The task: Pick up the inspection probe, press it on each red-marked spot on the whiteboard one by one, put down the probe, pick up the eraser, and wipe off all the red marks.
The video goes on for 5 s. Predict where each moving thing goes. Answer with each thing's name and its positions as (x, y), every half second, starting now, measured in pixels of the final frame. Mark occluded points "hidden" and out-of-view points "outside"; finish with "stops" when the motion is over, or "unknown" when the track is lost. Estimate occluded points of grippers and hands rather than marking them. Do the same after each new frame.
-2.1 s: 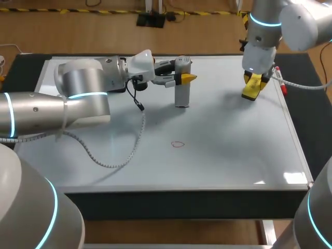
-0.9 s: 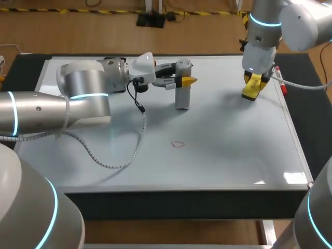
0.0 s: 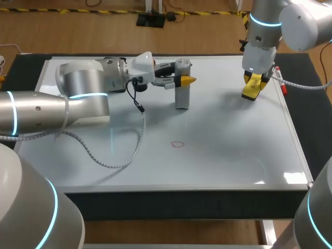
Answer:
gray cylindrical inspection probe: (182, 84) (173, 75) (148, 70) (119, 71) (98, 76) (96, 78) stops
yellow whiteboard eraser: (253, 86) (253, 86) (253, 86) (253, 86) (253, 86) (245, 87) (215, 93) (189, 99) (175, 102) (172, 104) (176, 105)
robot's left gripper: (189, 71) (182, 61) (156, 55) (124, 56) (102, 62) stops
robot's right gripper: (255, 84) (255, 84) (255, 84) (255, 84) (255, 84) (251, 84) (216, 90) (188, 97) (175, 98) (172, 100) (174, 103)

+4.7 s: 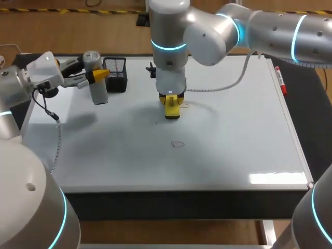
gray cylindrical inspection probe: (96, 78) (96, 78) (96, 78) (96, 78) (96, 78) (96, 78) (96, 78) (96, 78) (101, 82) (108, 88) (120, 96)
yellow whiteboard eraser: (172, 105) (178, 105) (185, 104) (192, 102) (200, 95) (210, 90) (224, 88) (238, 87) (244, 87) stops
robot's left gripper: (100, 63) (100, 63) (100, 63) (100, 63) (100, 63) (100, 63) (100, 63) (100, 63) (100, 63) (106, 68) (127, 81)
robot's right gripper: (172, 102) (175, 103) (183, 102) (192, 101) (196, 94) (212, 86) (233, 85) (246, 85) stops

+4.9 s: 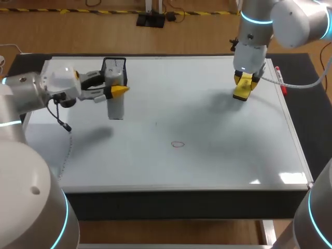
gray cylindrical inspection probe: (115, 93) (143, 107) (158, 114) (170, 120) (179, 124) (179, 124) (179, 125) (171, 115) (147, 97) (125, 89) (117, 92)
robot's left gripper: (121, 78) (151, 95) (174, 107) (184, 111) (188, 113) (187, 116) (187, 116) (182, 106) (153, 85) (125, 77) (112, 82)

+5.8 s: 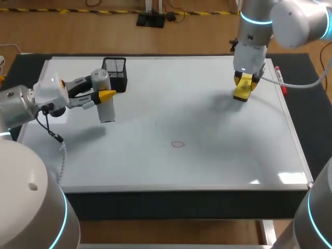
yellow whiteboard eraser: (244, 87) (224, 99) (199, 120) (175, 134) (165, 142) (166, 143) (177, 141) (188, 139) (198, 128) (205, 116) (205, 104)
robot's right gripper: (246, 86) (226, 95) (200, 116) (175, 131) (163, 138) (165, 140) (177, 138) (188, 136) (199, 125) (206, 118) (207, 117)

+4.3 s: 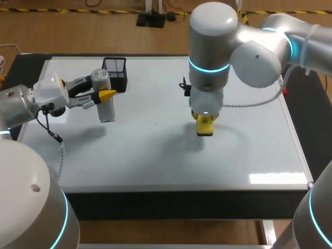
yellow whiteboard eraser: (205, 121) (205, 109) (205, 97) (205, 85) (207, 83) stops
robot's right gripper: (205, 118) (207, 118) (209, 104) (206, 82) (207, 79) (209, 80) (210, 81) (210, 82) (210, 80) (216, 76) (225, 66)

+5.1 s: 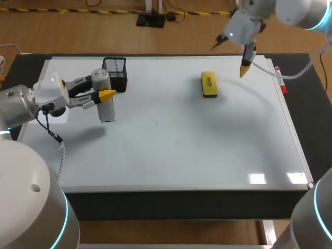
gray cylindrical inspection probe: (104, 95) (104, 95) (104, 95) (104, 91) (104, 69) (105, 45) (107, 38) (110, 41) (110, 46) (111, 53) (113, 59)
robot's left gripper: (108, 82) (108, 82) (108, 82) (108, 82) (107, 52) (110, 29) (111, 25) (113, 29) (114, 33) (115, 40) (117, 45)
robot's right gripper: (227, 63) (238, 52) (244, 50) stops

